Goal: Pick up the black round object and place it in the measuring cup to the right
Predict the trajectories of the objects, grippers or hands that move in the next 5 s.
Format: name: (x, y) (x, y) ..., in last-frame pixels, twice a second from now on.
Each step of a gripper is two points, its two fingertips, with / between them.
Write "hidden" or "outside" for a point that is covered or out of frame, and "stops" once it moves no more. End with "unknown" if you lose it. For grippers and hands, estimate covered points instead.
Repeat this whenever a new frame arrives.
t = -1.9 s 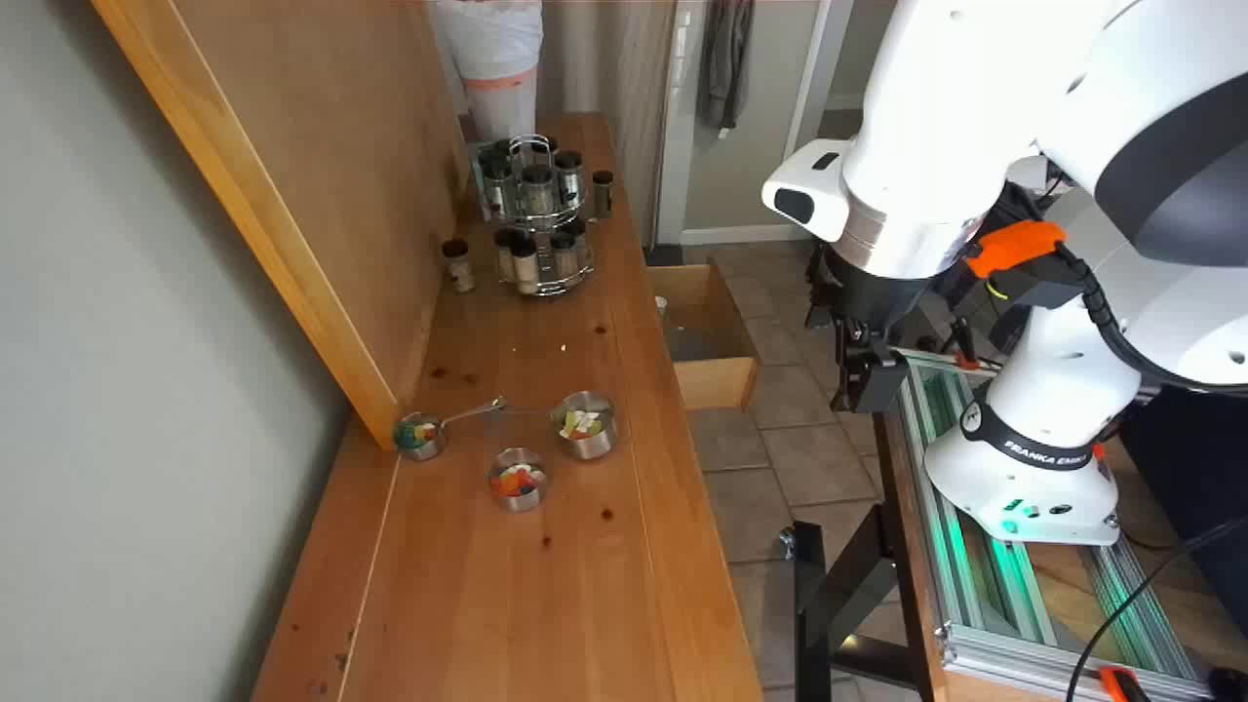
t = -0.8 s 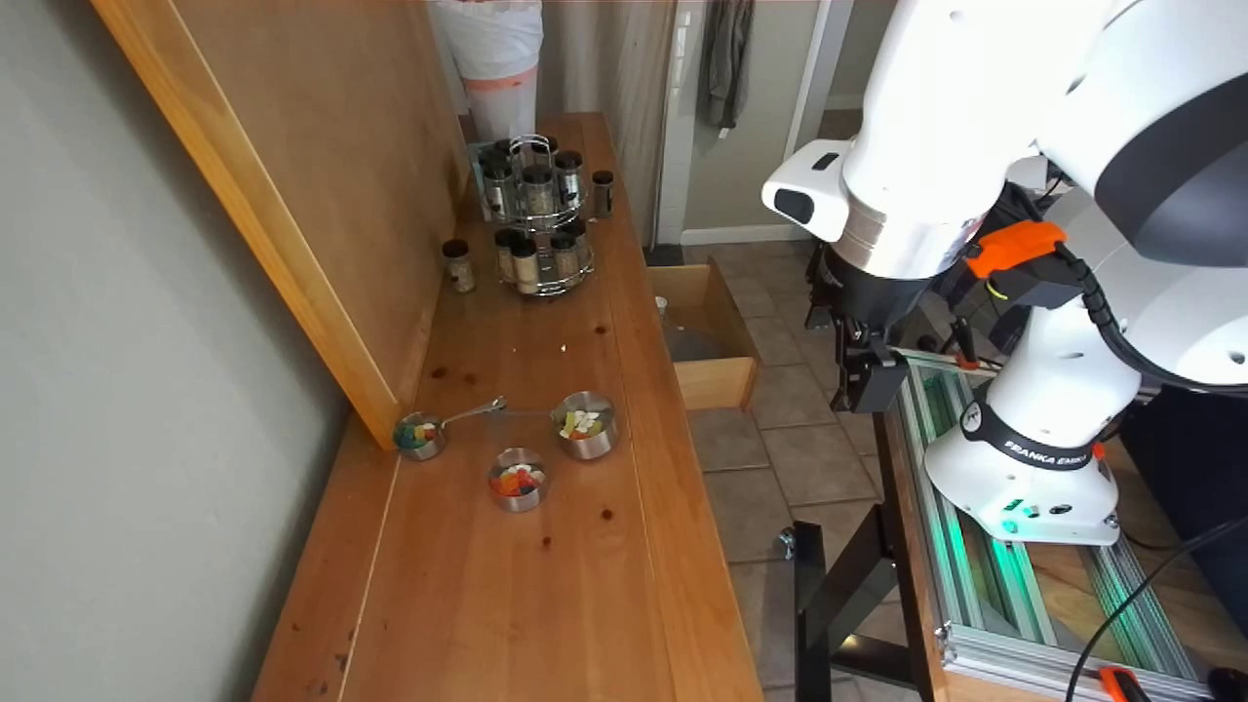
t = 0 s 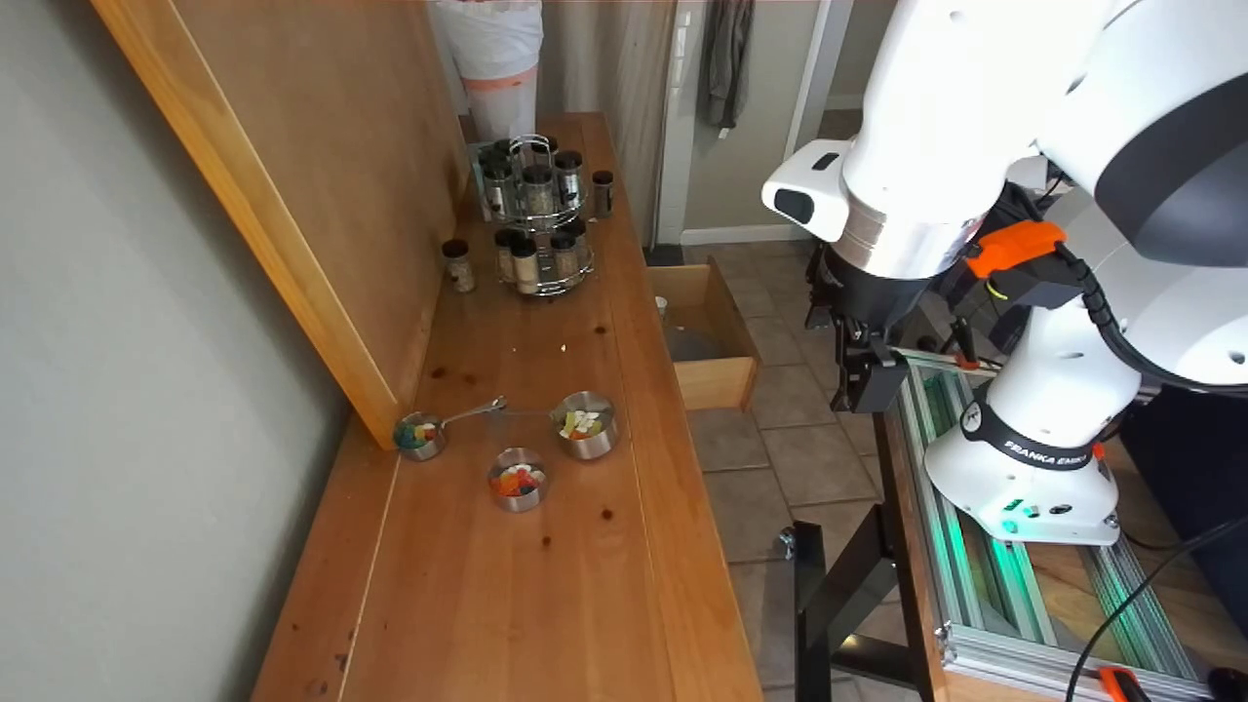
gripper: (813, 327)/(836, 402) (813, 327)/(836, 402) (813, 327)/(836, 402) (810, 331)/(835, 406) (747, 457)/(811, 551) (631, 583)/(715, 678) (502, 633)/outside (466, 672)/outside (457, 682)/outside outside outside

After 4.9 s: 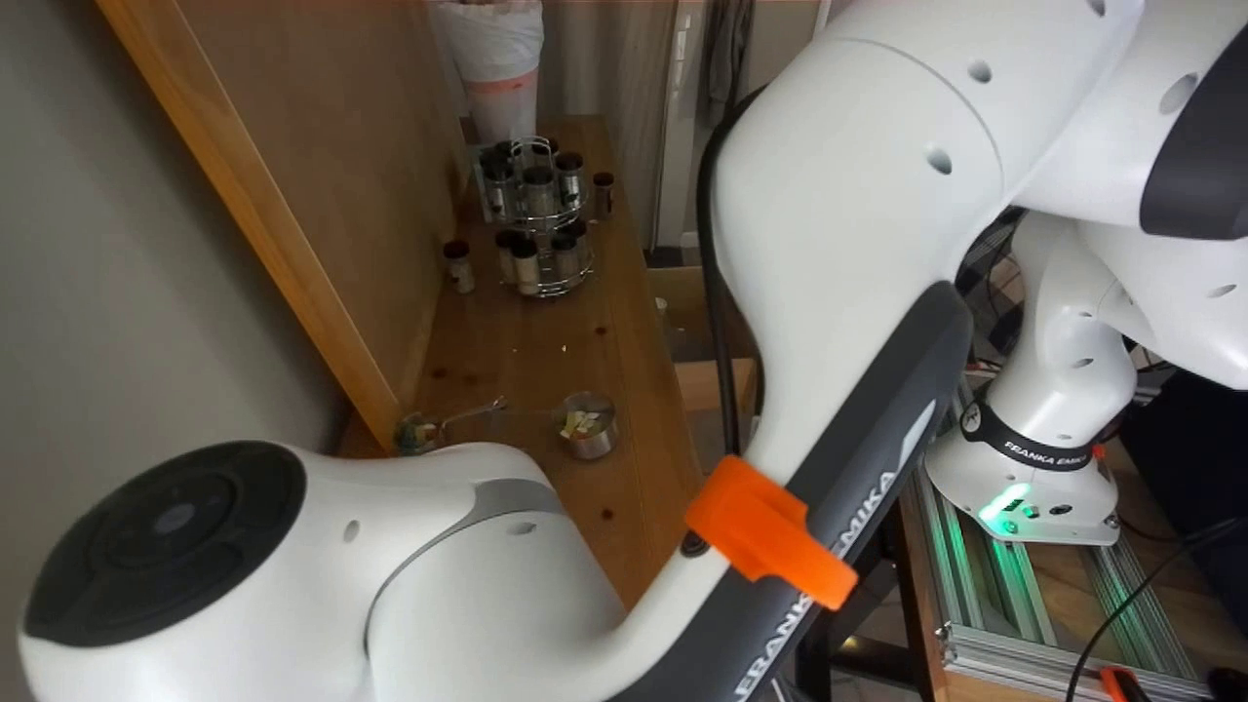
black round object: hidden hidden hidden hidden hidden hidden hidden hidden (306, 566) (378, 517) (440, 469)
gripper: outside outside outside outside outside outside (259, 686)/outside (272, 600)/(256, 666) (302, 535)/(287, 593) (397, 473)/(384, 520) (426, 463)/(415, 508)

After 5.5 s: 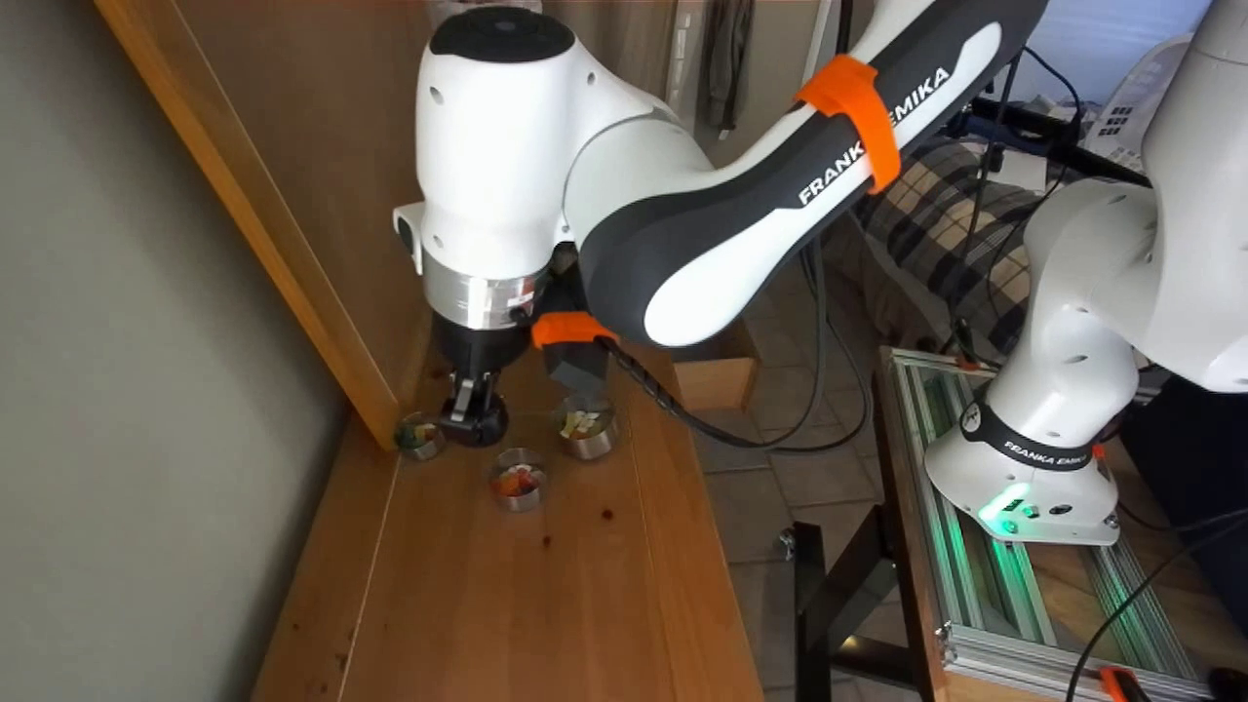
black round object: (478, 419) (533, 404) (588, 388) (612, 382) (611, 388) (605, 393) (595, 396) (583, 419) stops
gripper: (478, 404)/(466, 438) (568, 368)/(557, 396) (605, 369)/(593, 395) (615, 372)/(601, 395) (611, 381)/(597, 403) (608, 388)/(594, 411) (597, 388)/(582, 410) (591, 378)/(565, 414) (607, 372)/(577, 419) (634, 306)/(604, 352) (652, 246)/(635, 283)

